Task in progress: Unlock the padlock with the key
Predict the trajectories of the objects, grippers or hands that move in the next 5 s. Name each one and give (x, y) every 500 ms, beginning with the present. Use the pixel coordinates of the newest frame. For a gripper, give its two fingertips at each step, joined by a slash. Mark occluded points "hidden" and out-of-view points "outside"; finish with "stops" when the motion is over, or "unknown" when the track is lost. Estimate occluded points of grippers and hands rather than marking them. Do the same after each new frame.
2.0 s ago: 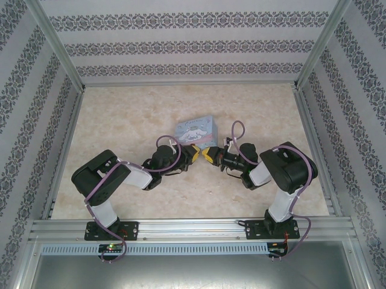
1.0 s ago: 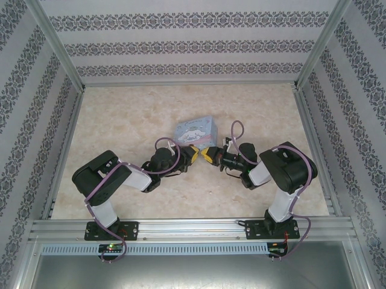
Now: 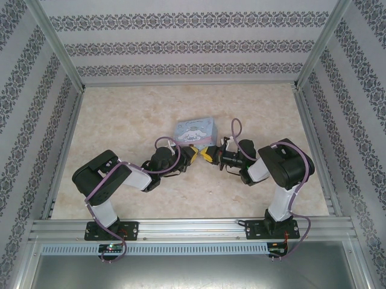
blue cartoon tin box: (196, 134) (190, 132) (185, 137) (186, 142) (187, 142) (189, 141) (191, 140) stops
small blue padlock: (198, 151) (195, 149) (195, 152) (196, 157) (198, 158) (199, 159) stops
small silver key: (201, 151) (198, 148) (197, 148) (201, 153) (204, 157) (206, 162) stops
robot's left gripper: (198, 153)/(198, 152) (195, 149)/(195, 149) (194, 155)/(194, 155) (194, 161)/(195, 161) (197, 163)/(197, 162) (198, 162)/(198, 162) stops
robot's right gripper: (201, 151)/(201, 152) (198, 146)/(198, 147) (197, 147)/(198, 147) (201, 152)/(201, 152) (204, 158)/(204, 159) (208, 162)/(208, 162) (209, 157)/(209, 157) (207, 157)/(207, 157) (205, 157)/(205, 158) (207, 158)/(207, 159) (209, 158)/(209, 158)

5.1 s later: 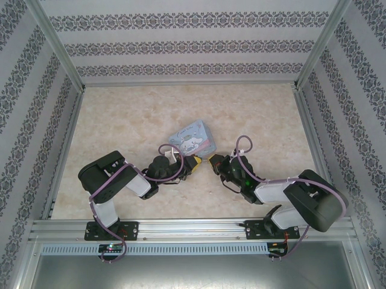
small blue padlock: (201, 159) (201, 159) (202, 159) (200, 157) (194, 152) stops
small silver key: (207, 160) (207, 158) (206, 158) (210, 159) (218, 160) (213, 156) (208, 153) (204, 149) (201, 144) stops
robot's left gripper: (200, 161)/(200, 161) (200, 161)/(200, 161) (199, 162)/(200, 161) (201, 161)/(201, 161) (194, 154)/(195, 154) (192, 154)/(194, 153) (185, 157)/(194, 153) (192, 152)/(195, 146) (195, 146)/(197, 142) (197, 146)/(198, 143) (198, 145)/(198, 145)
robot's right gripper: (209, 158)/(209, 158) (208, 157)/(209, 157) (207, 157)/(207, 157) (212, 157)/(212, 157) (219, 158)/(219, 158) (215, 156)/(215, 156) (211, 151)/(211, 151) (205, 147)/(205, 147) (203, 144)/(203, 144) stops

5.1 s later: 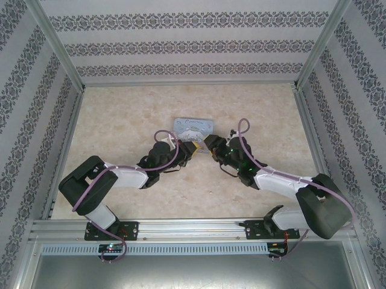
small silver key: (200, 144) (200, 140) (200, 138) (199, 139) (198, 139) (197, 139) (198, 140) (200, 139) (200, 137) (200, 135) (199, 132)
robot's left gripper: (198, 146)/(198, 145) (196, 137)/(196, 137) (197, 137)/(198, 137) (197, 137)/(197, 137) (197, 137)/(197, 137) (196, 137)/(196, 137) (191, 141)/(195, 136) (177, 154)/(187, 152) (181, 161)/(190, 162) (184, 151)/(194, 153) (189, 145)/(198, 148)
robot's right gripper: (204, 139)/(207, 144) (208, 134)/(211, 138) (199, 137)/(200, 140) (198, 136)/(199, 138) (199, 139)/(200, 140) (199, 140)/(199, 140) (199, 140)/(199, 140) (203, 141)/(203, 141) (203, 138)/(203, 138) (203, 133)/(203, 134) (201, 131)/(202, 131)

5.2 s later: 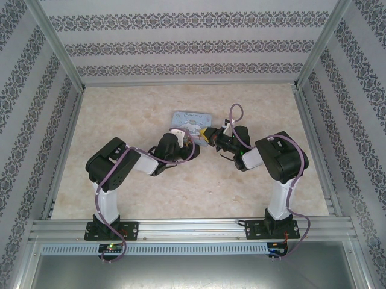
blue cartoon tin box: (191, 128) (191, 128) (191, 128) (190, 128) (190, 128) (192, 129) (194, 130) (196, 132) stops
small blue padlock: (189, 144) (189, 144) (189, 144) (189, 144) (190, 144) (193, 145) (195, 147) (196, 148) stops
small silver key: (198, 131) (198, 131) (198, 131) (198, 131) (199, 134) (203, 150) (205, 159) (204, 159) (203, 157) (203, 154) (202, 153)
robot's right gripper: (201, 131)/(201, 131) (201, 131)/(201, 131) (201, 131)/(201, 131) (200, 131)/(200, 131) (200, 131)/(200, 131) (205, 139)/(205, 139) (204, 161)/(204, 161) (206, 160)/(206, 161) (206, 157)/(206, 157) (205, 154)/(205, 154) (204, 153)/(204, 154)

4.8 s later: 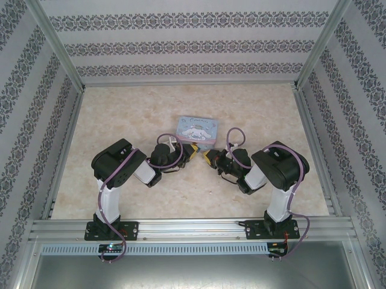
robot's right gripper: (204, 153)/(204, 154) (204, 153)/(204, 154) (204, 153)/(204, 154) (203, 151)/(204, 152) (202, 151)/(202, 151) (203, 148)/(203, 149) (203, 147)/(203, 147) (202, 146)/(202, 146) (204, 144)/(205, 151) (209, 150)/(214, 155) (209, 159)/(217, 156)

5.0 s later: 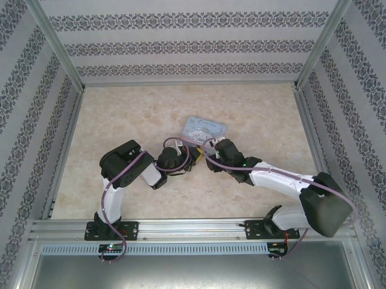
robot's left gripper: (202, 153)/(202, 152) (203, 154)/(203, 154) (203, 154)/(203, 153) (203, 153)/(203, 153) (203, 154)/(203, 154) (203, 154)/(203, 154) (202, 154)/(203, 154) (202, 154)/(202, 153) (202, 155)/(202, 154) (194, 164)/(200, 156) (179, 150)/(194, 143)
robot's right gripper: (209, 159)/(217, 156) (209, 164)/(214, 160) (209, 159)/(210, 159) (209, 158)/(210, 158) (207, 155)/(211, 153) (207, 164)/(212, 160) (207, 159)/(210, 157) (207, 158)/(208, 158) (204, 156)/(213, 155) (204, 156)/(213, 157) (207, 138)/(215, 141)

